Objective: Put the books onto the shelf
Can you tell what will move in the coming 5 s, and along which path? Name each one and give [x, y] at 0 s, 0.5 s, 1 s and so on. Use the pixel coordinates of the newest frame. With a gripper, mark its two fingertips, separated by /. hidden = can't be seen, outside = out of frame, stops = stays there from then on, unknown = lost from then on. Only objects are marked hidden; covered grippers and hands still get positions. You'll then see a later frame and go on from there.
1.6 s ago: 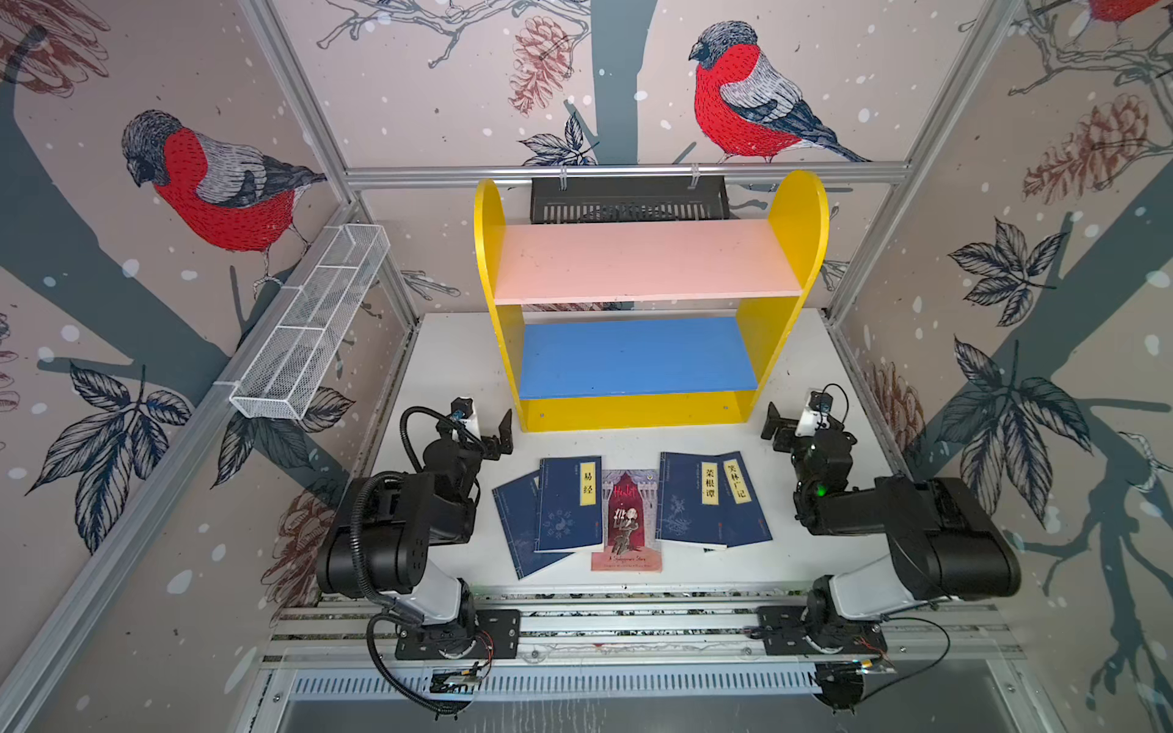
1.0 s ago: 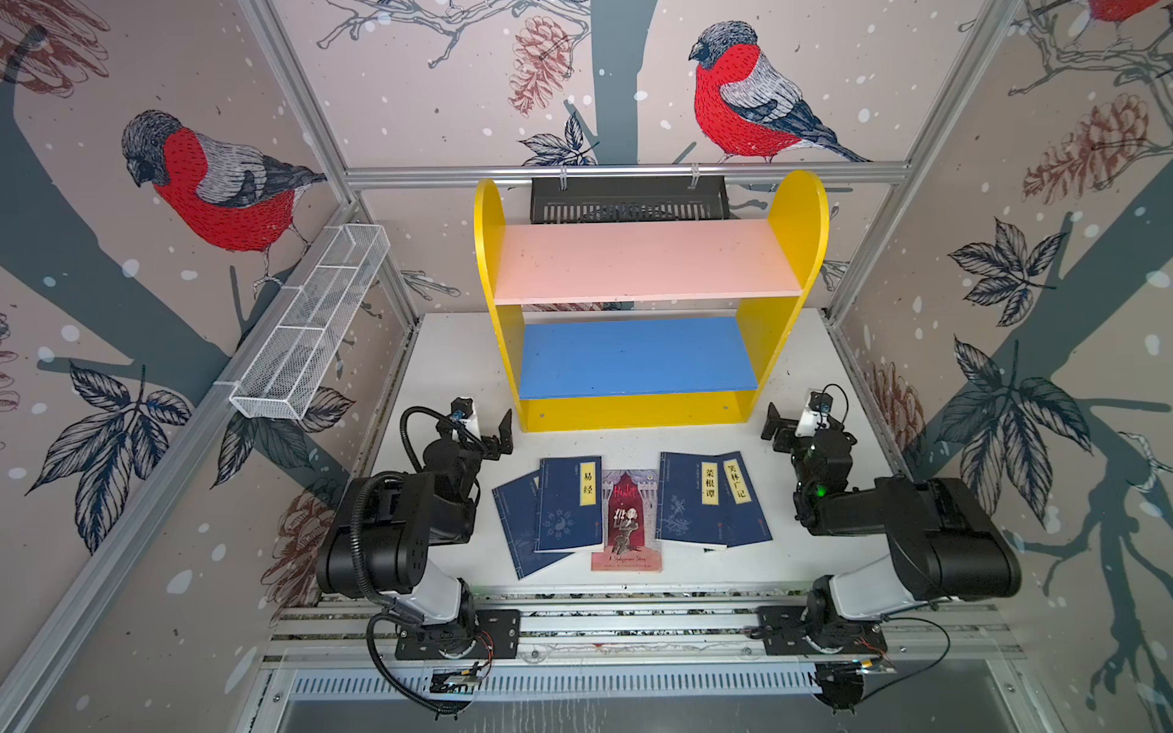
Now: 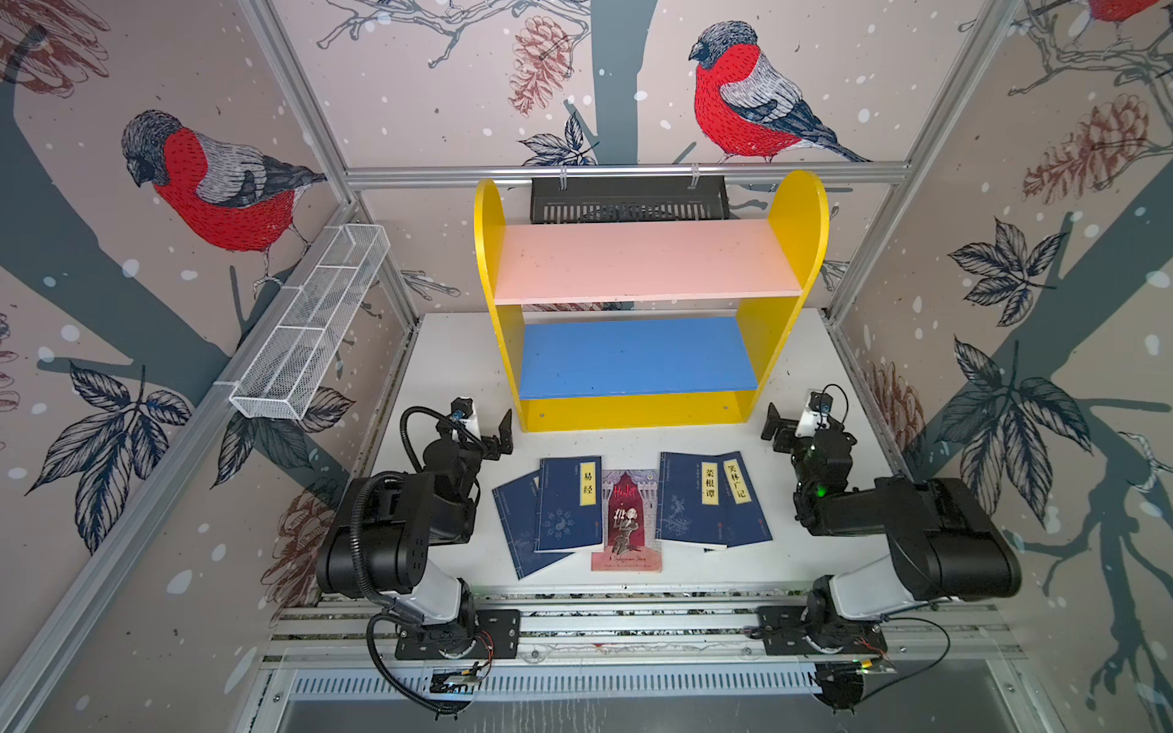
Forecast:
robot's left gripper: [467, 407]/[510, 411] [463, 403]/[507, 407] [458, 383]/[501, 384] [465, 400]/[504, 396] [483, 431]/[515, 424] [500, 439]/[527, 431] [515, 470]/[537, 457] [525, 486]/[547, 471] [534, 494]/[557, 479] [544, 495]/[565, 482] [542, 481]/[563, 470]
robot's right gripper: [772, 406]/[817, 412] [776, 403]/[821, 409] [789, 397]/[838, 411] [756, 433]/[799, 450] [657, 481]/[694, 480] [612, 495]/[641, 493] [590, 509]/[615, 509] [584, 501]/[603, 503] [585, 496]/[596, 498] stops

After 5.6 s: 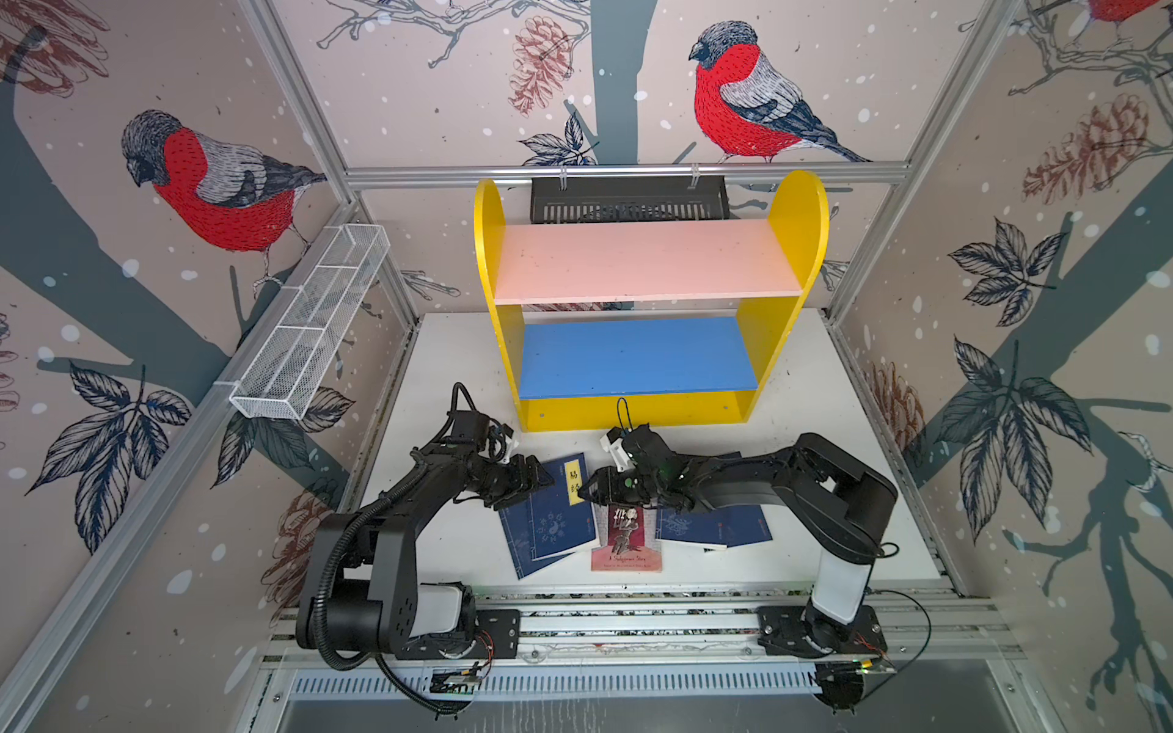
blue book with short yellow label: [561, 506] [561, 506] [565, 503] [571, 498] [579, 488] [586, 478] [585, 472] [579, 455] [578, 439] [579, 430] [581, 425]
robot's left gripper: [529, 495]/[553, 482] [524, 491]/[547, 477] [535, 500]/[559, 487] [537, 495]/[560, 484] [535, 464]/[554, 453] [556, 450]/[565, 445] [566, 452]/[567, 451] [559, 431]/[560, 429] [554, 416]/[555, 414] stops
robot's right gripper: [579, 494]/[593, 496] [579, 494]/[593, 496] [580, 497]/[591, 498] [588, 490]/[591, 490] [596, 480]/[598, 480] [600, 464]/[601, 464] [598, 457]/[604, 458] [623, 462]/[637, 463] [611, 489]/[625, 493] [598, 473]/[608, 479] [596, 445]/[597, 446]

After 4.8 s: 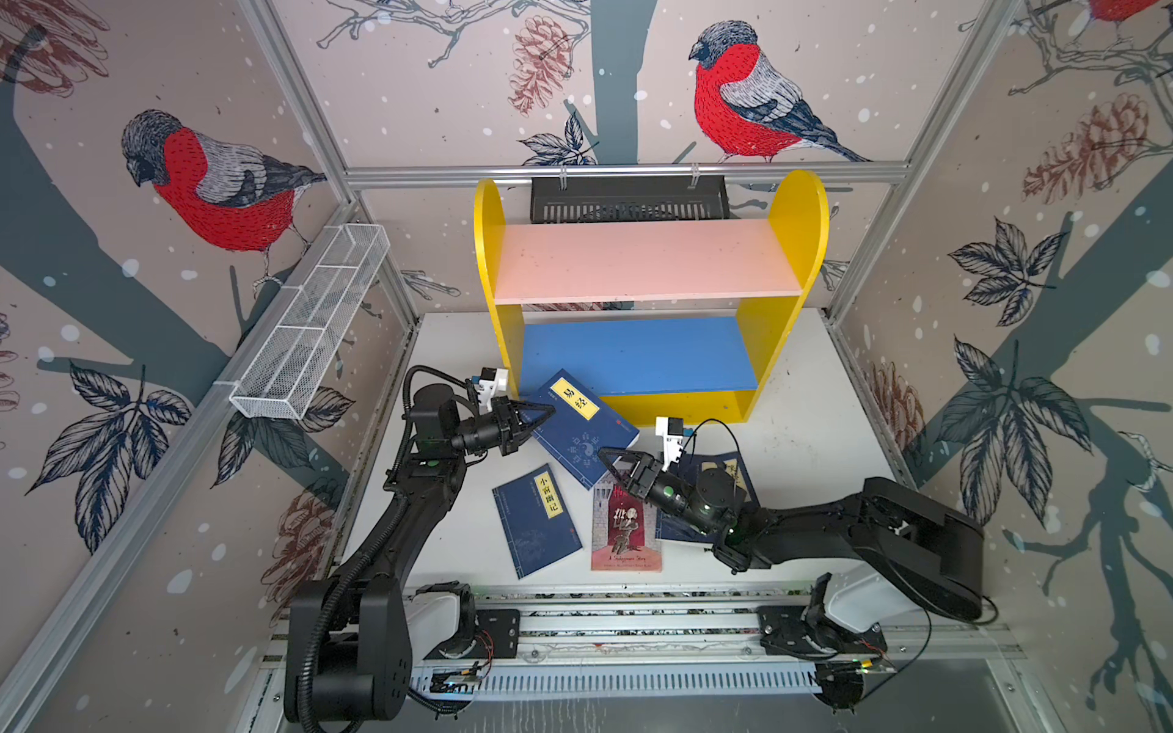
blue book with short yellow label: [579, 429] [585, 420] [585, 422] [585, 425] [586, 422] [592, 398] [598, 373] [585, 361] [577, 364] stops
robot's left gripper: [553, 413]/[554, 411] [551, 416]/[554, 408] [550, 432]/[558, 427] [558, 437]/[559, 436] [556, 425]/[557, 424] [555, 422]/[556, 421] [523, 399]/[535, 397] [521, 397]/[534, 399] [528, 402]/[540, 406] stops
robot's right gripper: [601, 452]/[605, 457] [604, 438]/[604, 438] [627, 435]/[627, 435] [617, 438]/[619, 438] [625, 447]/[626, 448] [615, 449]/[615, 449] [625, 404]/[626, 404] [609, 386]/[610, 387] [601, 385]/[602, 387] [601, 383]/[610, 391] [619, 376]/[635, 384]

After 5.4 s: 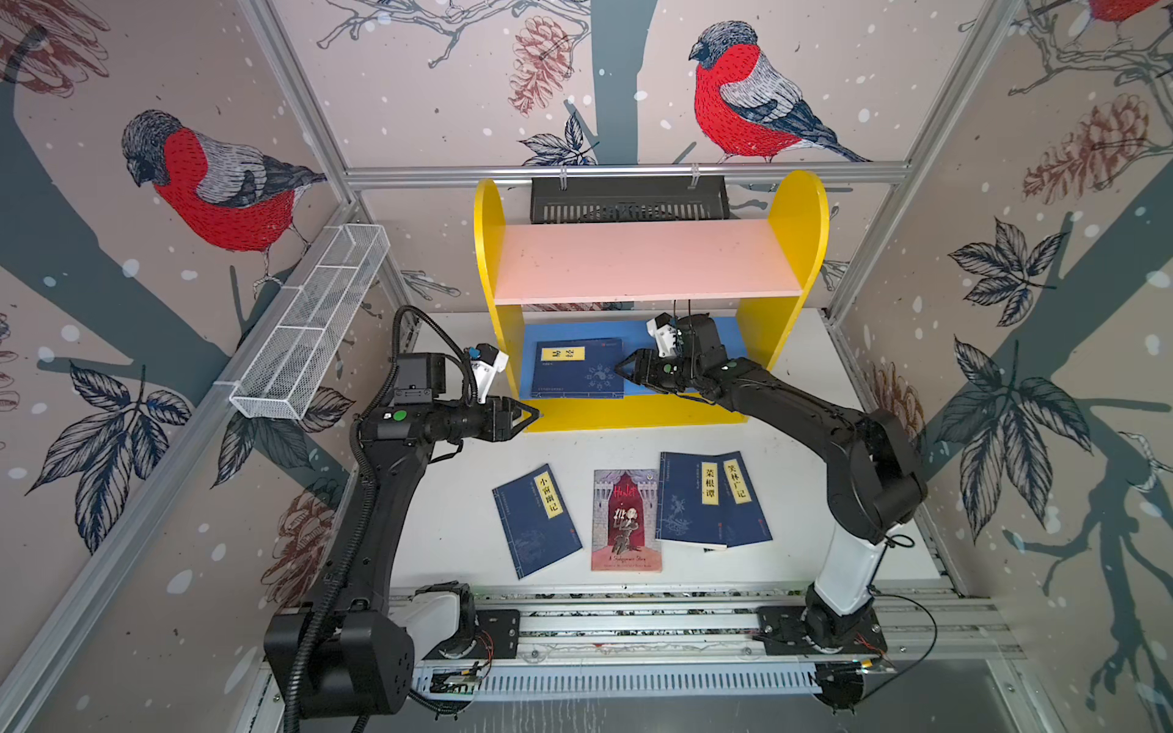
robot's left gripper: [522, 411]/[537, 413] [501, 428]/[518, 425] [495, 431]/[513, 428] [493, 428]/[511, 423] [494, 431]/[512, 426] [496, 432]/[515, 426] [503, 433]/[526, 426] [531, 458]/[548, 446] [552, 466]/[566, 456] [579, 471]/[593, 467] [596, 487]/[610, 484]
robot's right gripper: [615, 370]/[631, 376] [601, 365]/[616, 371] [599, 364]/[614, 370] [602, 378]/[618, 384] [595, 378]/[610, 383] [595, 377]/[611, 383] [625, 410]/[645, 413] [701, 466]/[723, 475] [709, 490]/[730, 502] [702, 489]/[717, 498] [705, 489]/[706, 490]

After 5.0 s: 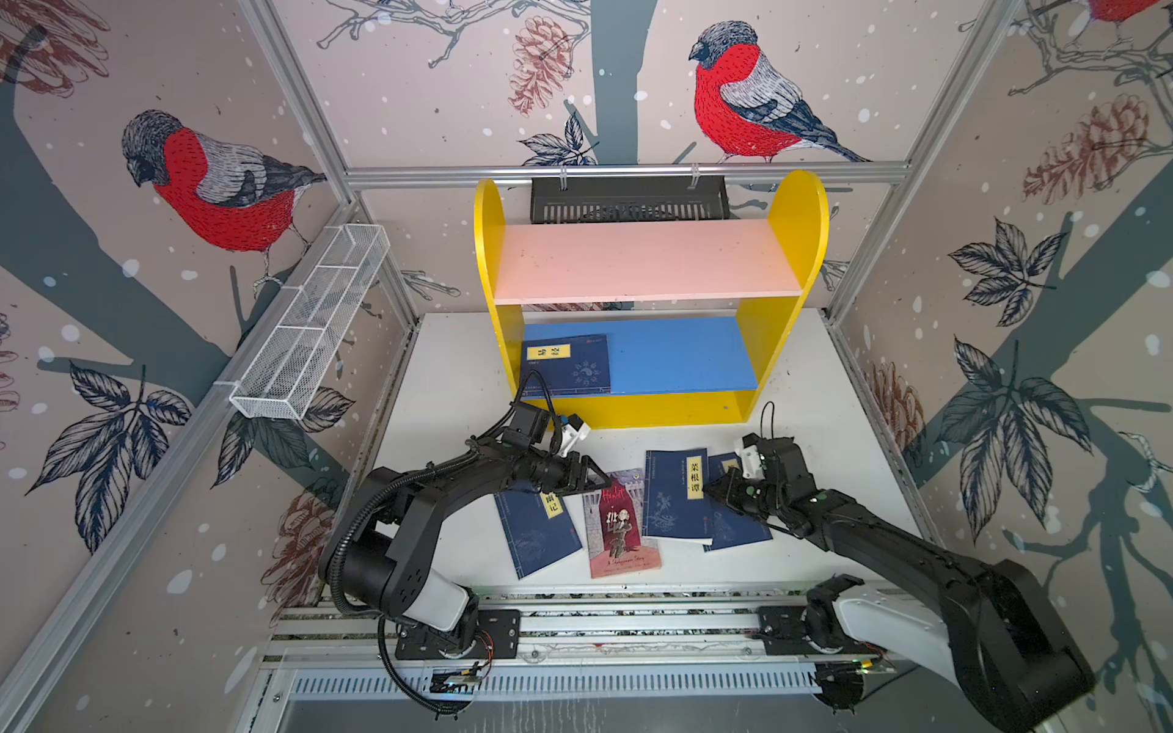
blue book with long yellow label: [678, 493] [677, 487] [670, 480] [648, 483] [635, 476] [626, 466] [616, 456] [612, 441] [610, 424] [615, 410] [633, 398]
robot's left gripper: [596, 487]/[610, 484] [592, 485]/[608, 483] [585, 484]/[601, 479] [595, 484]/[606, 476] [602, 478]/[608, 472] [601, 473]/[602, 472] [596, 450]/[597, 449] [594, 417]/[595, 416] [589, 404]/[589, 403] stops
robot's right gripper: [705, 489]/[706, 490] [700, 476]/[701, 476] [696, 469]/[696, 469] [675, 467]/[676, 467] [655, 469]/[655, 469] [652, 466]/[656, 470] [681, 465]/[690, 472] [657, 491]/[665, 493] [634, 466]/[641, 467] [626, 434]/[628, 434] [647, 414]/[648, 414]

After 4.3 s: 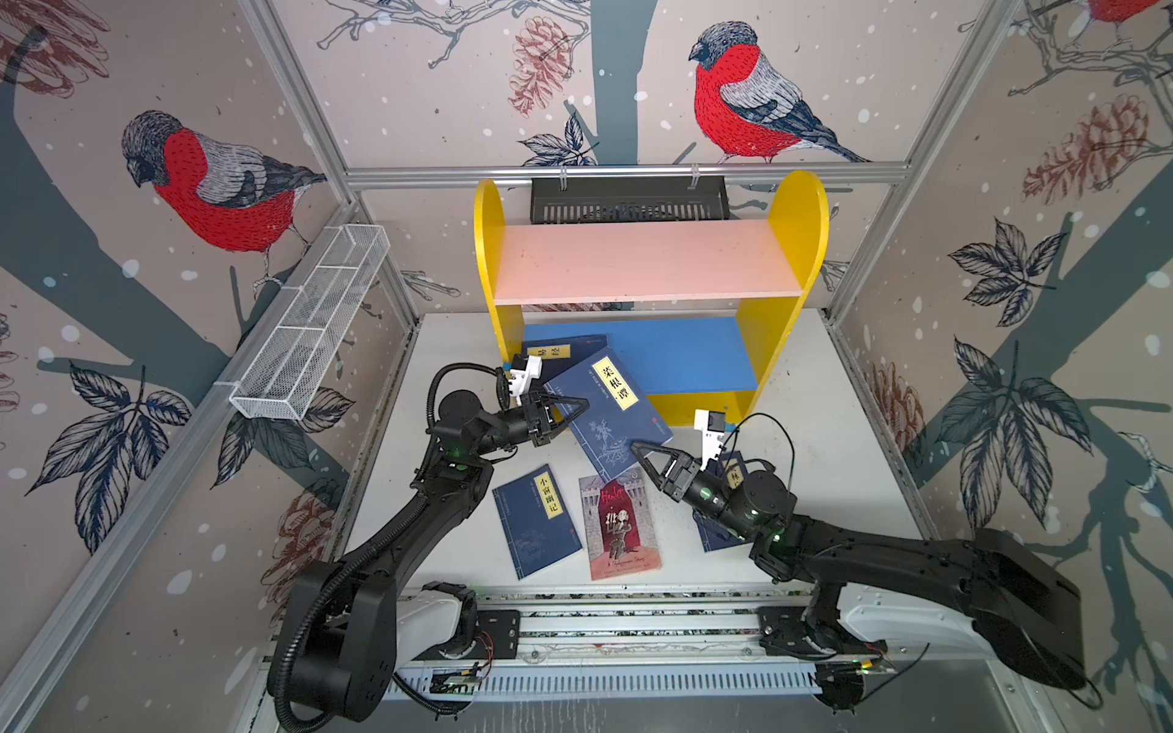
blue book with long yellow label: [609, 414] [626, 403] [633, 404] [624, 426] [617, 441] [613, 431] [617, 412] [623, 380] [598, 360] [577, 360] [570, 361]
robot's left gripper: [587, 405]/[587, 404] [585, 411]/[585, 406] [584, 419]/[587, 420] [584, 433]/[586, 434] [589, 439]/[589, 439] [583, 426]/[584, 426] [581, 423]/[582, 423] [554, 400]/[571, 403] [534, 399]/[556, 405] stops
robot's right gripper: [633, 444]/[637, 445] [631, 424]/[631, 424] [676, 417]/[676, 416] [675, 444]/[675, 443] [650, 446]/[649, 444] [660, 452]/[660, 451] [646, 448]/[646, 448] [658, 405]/[658, 406] [626, 380]/[627, 381] [601, 374]/[602, 375] [594, 372]/[599, 379]

